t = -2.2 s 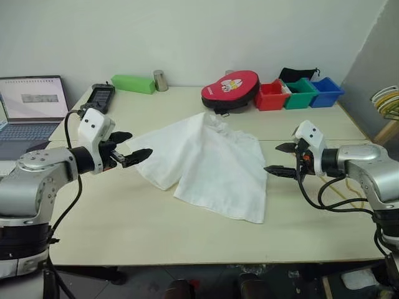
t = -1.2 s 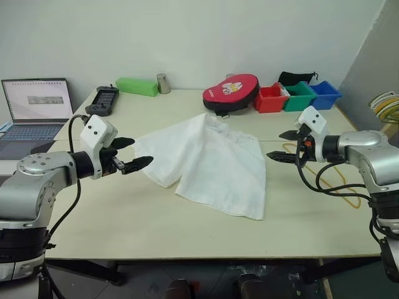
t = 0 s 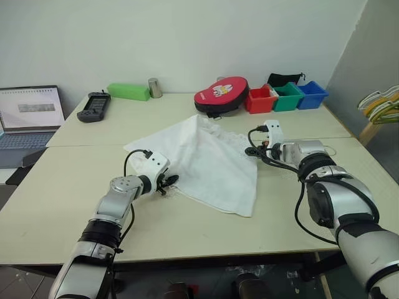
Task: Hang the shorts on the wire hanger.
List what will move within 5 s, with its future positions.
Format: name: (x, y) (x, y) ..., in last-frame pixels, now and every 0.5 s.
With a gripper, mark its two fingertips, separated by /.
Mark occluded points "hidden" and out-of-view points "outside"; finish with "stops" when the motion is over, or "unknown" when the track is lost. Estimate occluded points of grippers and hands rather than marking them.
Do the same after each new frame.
white shorts: (199, 164) (196, 164) (194, 164) (193, 165) (192, 166) (192, 167) (199, 172) (203, 179) (203, 184) stops
left gripper: (179, 176)/(168, 170) (175, 173)/(172, 171) (174, 173)/(172, 172) (172, 173)/(170, 172) (171, 173)/(169, 172) (169, 174)/(167, 172) (171, 169)/(169, 168) (170, 170)/(168, 166) (167, 179)/(162, 166) (181, 206)/(175, 181) (196, 237)/(194, 207)
right gripper: (244, 151)/(256, 147) (248, 152)/(254, 149) (242, 155)/(247, 152) (238, 159)/(243, 156) (234, 163)/(239, 160) (240, 165)/(245, 158) (246, 188)/(253, 182) (247, 203)/(254, 199) (251, 197)/(259, 186) (262, 177)/(269, 155) (261, 174)/(259, 155)

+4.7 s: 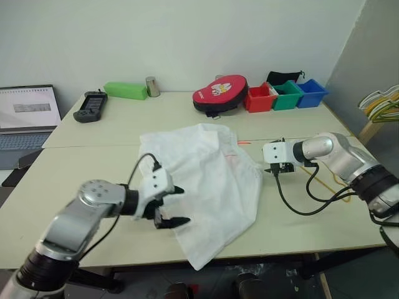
white shorts: (203, 184) (203, 184) (202, 178) (200, 172) (203, 177) (197, 184) (201, 183) (202, 184) (201, 181) (190, 140) (180, 98)
yellow wire hanger: (314, 166) (314, 166) (314, 166) (313, 166) (315, 167) (317, 168) (321, 169) (321, 171) (320, 171) (315, 167) (310, 162)
left gripper: (191, 219)/(185, 191) (200, 249)/(200, 218) (195, 230)/(194, 215) (187, 211)/(186, 207) (158, 200)/(158, 196) (144, 216)/(145, 201) (150, 240)/(150, 216) (155, 234)/(154, 220) (151, 219)/(151, 215) (137, 130)/(136, 127) (122, 42)/(122, 39)
right gripper: (264, 171)/(267, 151) (259, 177)/(253, 158) (259, 175)/(256, 165) (260, 175)/(259, 171) (262, 211)/(261, 206) (252, 222)/(248, 204) (253, 229)/(247, 203) (254, 224)/(251, 210) (254, 217)/(253, 213) (243, 138)/(242, 134) (231, 59)/(231, 55)

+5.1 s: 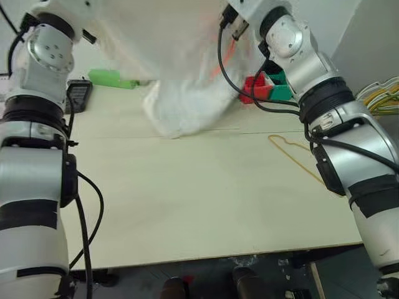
white shorts: (179, 53) (183, 141) (198, 201) (193, 117) (185, 131) (191, 193) (178, 89) (184, 114) (193, 163) (194, 189) (196, 191)
yellow wire hanger: (308, 161) (309, 163) (314, 168) (311, 170) (309, 169) (307, 171) (307, 169) (307, 166) (304, 171) stops
left gripper: (100, 3)/(99, 0) (127, 163)/(127, 160) (143, 241)/(142, 235) (129, 152)/(127, 148) (128, 154)/(127, 151) (132, 242)/(131, 236) (120, 40)/(119, 37) (129, 107)/(128, 104) (133, 191)/(132, 188) (139, 236)/(139, 232) (135, 238)/(135, 234)
right gripper: (224, 3)/(226, 0) (227, 166)/(227, 162) (262, 224)/(261, 217) (236, 159)/(236, 154) (229, 161)/(229, 157) (252, 214)/(252, 209) (228, 39)/(228, 35) (223, 111)/(224, 107) (244, 183)/(244, 178) (248, 216)/(247, 211) (254, 233)/(253, 227)

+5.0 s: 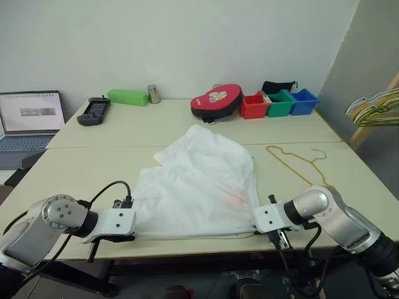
white shorts: (196, 191) (194, 192) (192, 192) (182, 197) (178, 197) (180, 197) (180, 197) (178, 197) (182, 198) stops
yellow wire hanger: (305, 170) (306, 169) (303, 166) (285, 159) (280, 157) (281, 158) (281, 158) (274, 158) (249, 110) (216, 98) (196, 107)
left gripper: (135, 238)/(135, 234) (134, 245)/(140, 226) (169, 223)/(176, 190) (250, 174)/(238, 149) (245, 174)/(230, 150) (241, 174)/(225, 151) (239, 174)/(223, 151) (233, 169)/(216, 147) (191, 122)/(171, 105) (171, 109)/(155, 95) (168, 140)/(160, 117)
right gripper: (254, 233)/(253, 227) (255, 238)/(249, 218) (269, 215)/(265, 183) (308, 164)/(322, 143) (304, 169)/(319, 148) (301, 176)/(314, 165) (307, 174)/(310, 172) (305, 171)/(308, 169) (276, 112)/(277, 109) (257, 93)/(259, 89) (240, 98)/(241, 94)

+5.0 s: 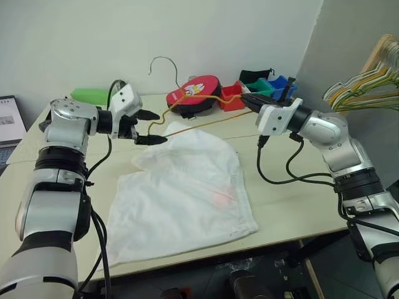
yellow wire hanger: (196, 107) (191, 108) (193, 110) (198, 125) (202, 137) (211, 140) (211, 140) (212, 139) (234, 145) (289, 180) (304, 217)
left gripper: (168, 140)/(160, 117) (166, 147)/(163, 136) (166, 143)/(165, 140) (167, 145)/(166, 142) (170, 145)/(170, 142) (179, 143)/(179, 140) (179, 145)/(177, 132) (179, 147)/(175, 123) (184, 153)/(177, 123) (209, 188)/(196, 161) (209, 199)/(195, 172)
right gripper: (240, 98)/(241, 94) (234, 96)/(235, 92) (235, 97)/(236, 93) (237, 126)/(241, 109) (241, 142)/(246, 119) (248, 142)/(248, 131) (250, 143)/(250, 139) (252, 145)/(252, 142) (269, 164)/(270, 160) (310, 225)/(312, 222) (327, 276)/(329, 272)

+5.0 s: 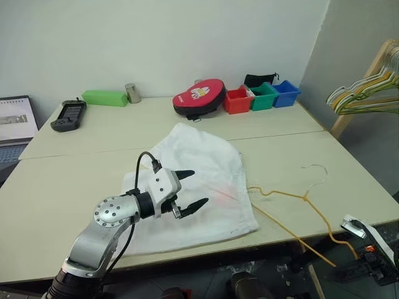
white shorts: (187, 195) (185, 194) (187, 193) (186, 193) (186, 194) (188, 194) (190, 186) (189, 174) (182, 182) (178, 183) (177, 182)
yellow wire hanger: (304, 217) (291, 206) (287, 202) (278, 198) (271, 207) (261, 190) (250, 157) (235, 123) (207, 129) (201, 131) (201, 133)
left gripper: (209, 199)/(195, 172) (208, 198)/(195, 172) (207, 200)/(194, 173) (208, 199)/(196, 171) (207, 203)/(197, 174) (207, 204)/(197, 175) (198, 181)/(187, 152) (180, 134)/(168, 105) (176, 138)/(173, 110) (175, 141)/(174, 117) (174, 133)/(176, 111)
right gripper: (327, 276)/(329, 272) (303, 267)/(305, 263) (294, 253)/(295, 249) (284, 249)/(285, 246) (279, 261)/(281, 257) (264, 233)/(265, 230) (254, 196)/(256, 193) (252, 160)/(253, 157) (241, 147)/(241, 143) (235, 141)/(235, 138) (233, 148)/(234, 144)

